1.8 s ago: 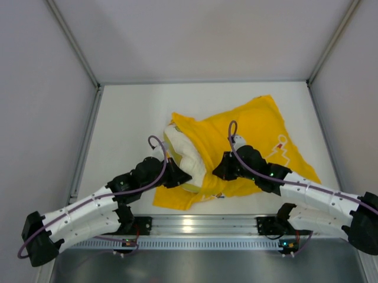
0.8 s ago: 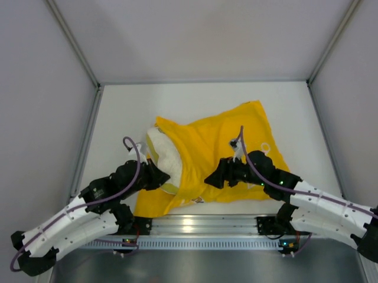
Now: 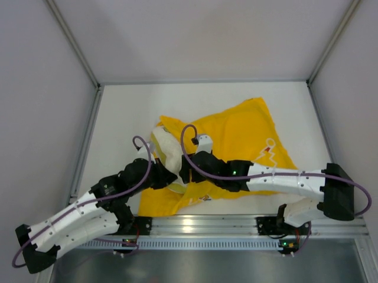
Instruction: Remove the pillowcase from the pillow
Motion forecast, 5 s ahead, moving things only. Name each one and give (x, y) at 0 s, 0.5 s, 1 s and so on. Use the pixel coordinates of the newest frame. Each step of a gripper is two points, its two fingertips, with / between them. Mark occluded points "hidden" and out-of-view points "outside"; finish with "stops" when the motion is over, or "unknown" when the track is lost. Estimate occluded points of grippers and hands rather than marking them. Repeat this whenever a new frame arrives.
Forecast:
white quilted pillow: (216, 150) (216, 150) (215, 151) (203, 154) (191, 161) (213, 156) (210, 163) (211, 164) (211, 165) (216, 170) (220, 175)
yellow pillowcase: (226, 156) (228, 156) (229, 155) (226, 159) (219, 165) (225, 157) (228, 165) (229, 165) (230, 166) (237, 170) (244, 175)
robot's left gripper: (175, 177)/(176, 176) (175, 177)/(175, 177) (174, 177)/(175, 176) (160, 173)/(161, 173) (141, 177)/(142, 177) (174, 188)/(174, 188) (172, 199)/(173, 199) (171, 201)/(172, 201) (171, 201)/(171, 201) (165, 197)/(165, 197) (166, 199)/(167, 198)
robot's right gripper: (181, 173)/(195, 169) (190, 174)/(201, 172) (200, 173)/(201, 173) (223, 173)/(223, 173) (223, 167)/(227, 167) (201, 159)/(215, 153) (173, 147)/(185, 138) (172, 151)/(181, 143) (176, 142)/(176, 142) (227, 129)/(227, 129) (203, 132)/(220, 128)

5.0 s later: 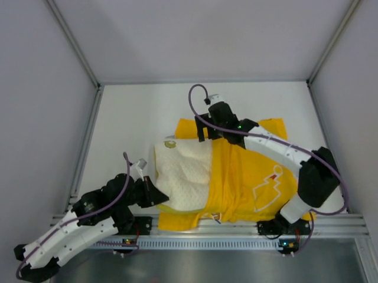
white quilted pillow: (220, 175) (226, 167) (221, 162) (202, 159) (183, 159) (179, 161) (179, 159) (162, 155) (165, 150) (164, 150) (162, 151)
yellow pillowcase: (245, 175) (247, 169) (245, 167) (231, 167) (215, 168) (212, 169) (210, 169) (190, 161) (188, 150) stops
robot's left gripper: (167, 198)/(167, 198) (174, 184)/(175, 184) (171, 172)/(172, 172) (143, 155)/(145, 155) (124, 164)/(126, 164) (120, 168)/(121, 168) (121, 163)/(122, 163) (126, 167)/(128, 166) (134, 170)/(135, 169) (131, 168)/(132, 168) (128, 169)/(129, 169)
robot's right gripper: (200, 134)/(218, 129) (212, 173)/(231, 168) (220, 179)/(220, 179) (236, 174)/(236, 174) (217, 177)/(237, 173) (214, 173)/(231, 167) (231, 171)/(252, 172) (194, 166)/(212, 162) (212, 149)/(231, 147) (240, 165)/(260, 168) (241, 163)/(261, 167)

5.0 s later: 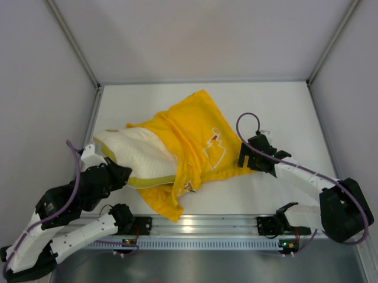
white quilted pillow: (162, 151) (161, 151) (158, 153) (154, 160) (162, 163) (163, 165) (160, 166) (157, 167) (172, 159) (196, 146) (198, 148)
yellow pillowcase: (190, 150) (189, 151) (188, 151) (191, 152) (212, 153) (234, 143) (252, 133) (248, 134) (252, 126) (266, 109) (266, 111)
robot's left gripper: (128, 169)/(129, 169) (128, 169)/(129, 169) (125, 170)/(126, 169) (110, 172)/(111, 171) (110, 173)/(111, 173) (102, 174)/(103, 173) (102, 176)/(103, 175) (89, 175)/(90, 175) (127, 176)/(128, 176) (169, 168)/(170, 168) (175, 172)/(176, 172)
robot's right gripper: (241, 163)/(261, 167) (243, 160)/(254, 162) (247, 157)/(247, 157) (267, 115)/(267, 115) (293, 103)/(293, 103) (321, 74)/(321, 74) (327, 73)/(327, 73) (320, 74)/(330, 82) (250, 131)/(266, 141) (238, 156)/(248, 162) (216, 182)/(223, 188)

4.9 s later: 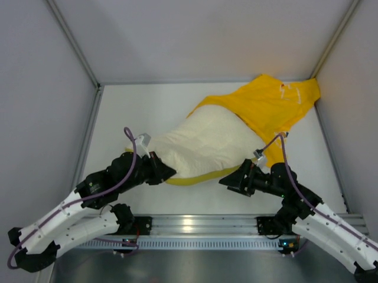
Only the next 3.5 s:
white quilted pillow: (198, 147) (196, 151) (195, 154) (193, 157) (198, 154) (210, 142) (193, 136) (162, 137)
yellow pillowcase: (266, 111) (265, 114) (264, 115) (264, 117) (265, 119) (268, 122) (263, 125) (255, 129)
robot's left gripper: (174, 171)/(175, 171) (173, 174)/(174, 174) (170, 176)/(170, 176) (169, 180)/(170, 181) (171, 186)/(172, 187) (171, 177)/(171, 177) (153, 170)/(153, 170) (167, 175)/(168, 175)
robot's right gripper: (219, 181)/(227, 187) (205, 173)/(208, 184) (212, 167)/(212, 184) (212, 172)/(214, 190) (211, 169)/(211, 170) (224, 142)/(224, 143) (191, 113)/(192, 113) (171, 136)/(172, 136)

